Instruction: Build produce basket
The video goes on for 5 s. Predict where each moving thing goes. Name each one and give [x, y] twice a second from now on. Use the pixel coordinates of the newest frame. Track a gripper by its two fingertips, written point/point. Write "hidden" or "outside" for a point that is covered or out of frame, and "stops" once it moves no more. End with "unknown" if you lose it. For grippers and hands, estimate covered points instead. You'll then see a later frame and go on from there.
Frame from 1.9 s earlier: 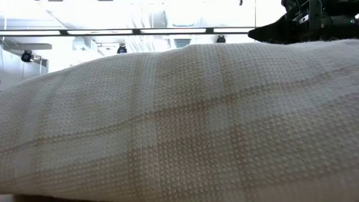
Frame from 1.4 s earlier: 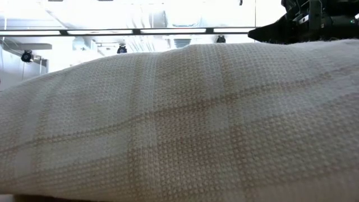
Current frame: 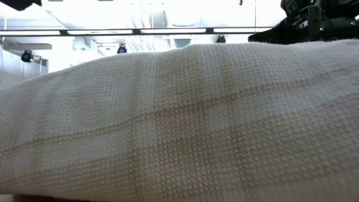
robot's left gripper: outside outside outside outside outside outside outside outside [174, 22]/[176, 23] [180, 30]/[182, 31] [182, 63]/[183, 66]

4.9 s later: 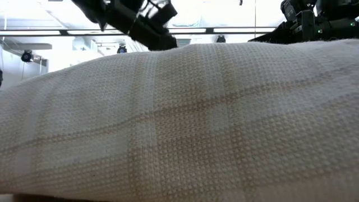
robot's left gripper: [183, 52]/[185, 54] [184, 72]/[184, 74] [177, 80]/[176, 82] [175, 76]/[175, 81] [131, 52]/[130, 52] [89, 82]/[88, 79] [73, 118]/[69, 121] [74, 131]/[69, 135] [72, 132]/[63, 136] [66, 131]/[48, 134] [72, 132]/[55, 136]

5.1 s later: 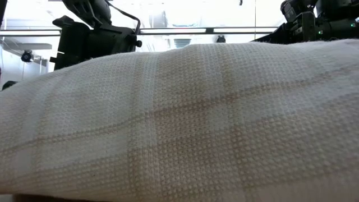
small dark fruit: hidden hidden hidden hidden hidden hidden [133, 25] [144, 11] hidden hidden hidden
robot's left gripper: [72, 132]/[56, 136] [69, 133]/[53, 138] [70, 134]/[56, 139] [66, 136]/[59, 137] [67, 124]/[61, 125] [106, 63]/[103, 62] [136, 25]/[135, 24] [142, 14]/[143, 15] outside outside [149, 15]/[151, 16]

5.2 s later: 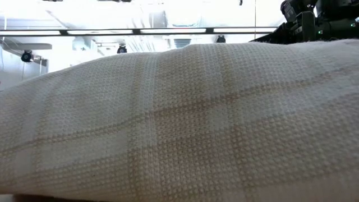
robot's left gripper: outside outside [151, 6]/[152, 7] [153, 4]/[154, 4] outside outside outside outside outside [120, 4]/[124, 4] outside

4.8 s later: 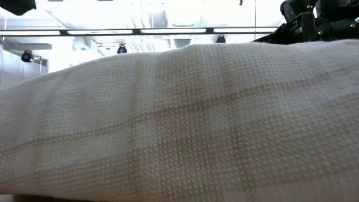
robot's left gripper: outside outside outside outside [170, 26]/[172, 26] [182, 71]/[182, 72] [174, 89]/[173, 90] [175, 81]/[174, 83] [139, 32]/[135, 30] [113, 48]/[109, 45] [95, 81]/[99, 79]

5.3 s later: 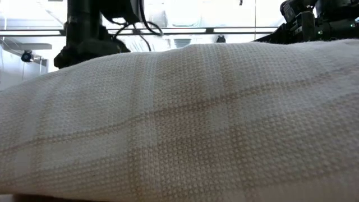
round pink fruit: hidden hidden hidden hidden hidden hidden hidden hidden hidden [116, 42] [132, 19]
robot's left gripper: [85, 101]/[91, 102] [89, 105]/[92, 108] [93, 95]/[82, 103] [92, 118]/[80, 128] [92, 128]/[82, 139] [91, 130]/[82, 139] [92, 132]/[90, 134] [97, 114]/[96, 116] [107, 75]/[106, 75] [117, 36]/[116, 36] [141, 19]/[140, 19]

